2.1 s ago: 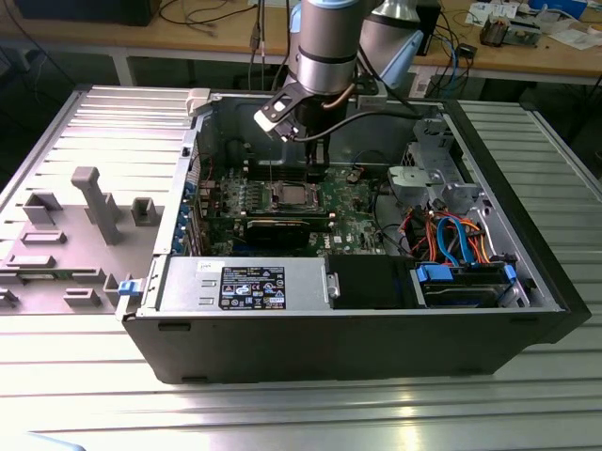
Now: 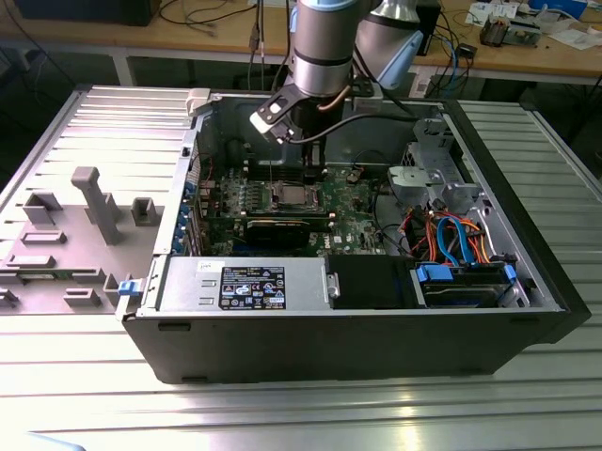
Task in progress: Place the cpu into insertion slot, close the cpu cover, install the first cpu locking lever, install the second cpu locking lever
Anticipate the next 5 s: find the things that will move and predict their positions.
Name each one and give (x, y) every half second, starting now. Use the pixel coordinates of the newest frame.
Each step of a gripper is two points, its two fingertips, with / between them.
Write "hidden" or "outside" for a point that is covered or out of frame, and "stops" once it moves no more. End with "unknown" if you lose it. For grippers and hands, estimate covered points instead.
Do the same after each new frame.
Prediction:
metal CPU locking lever: (311, 193) (310, 193) (308, 193) (302, 195) (299, 197) (296, 199) stops
gripper: (307, 188)/(307, 188) (304, 189)/(304, 188) (300, 189)/(300, 189) (290, 192)/(290, 192) (284, 196)/(284, 195) (281, 198)/(281, 198) (280, 201)/(280, 201) (280, 199)/(280, 199) (285, 199)/(285, 199) (294, 199)/(294, 199) (294, 199)/(294, 199)

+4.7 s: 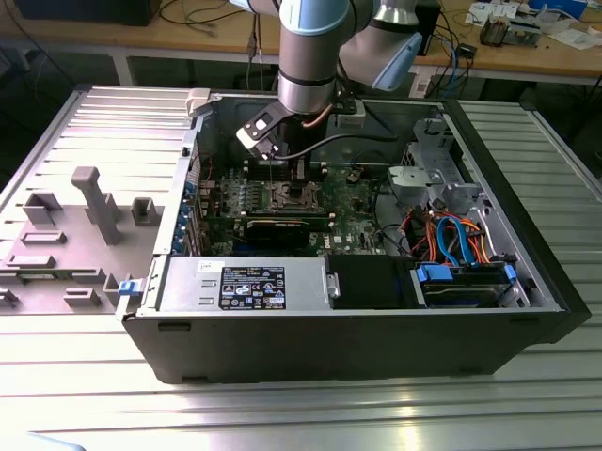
gripper: (294, 199)/(294, 199) (294, 199)/(294, 199) (294, 199)/(294, 199) (294, 197)/(294, 197) (294, 195)/(294, 195) (294, 193)/(294, 193) (295, 190)/(295, 190) (295, 185)/(295, 184) (296, 180)/(296, 180) (296, 176)/(296, 175) (296, 171)/(296, 171)

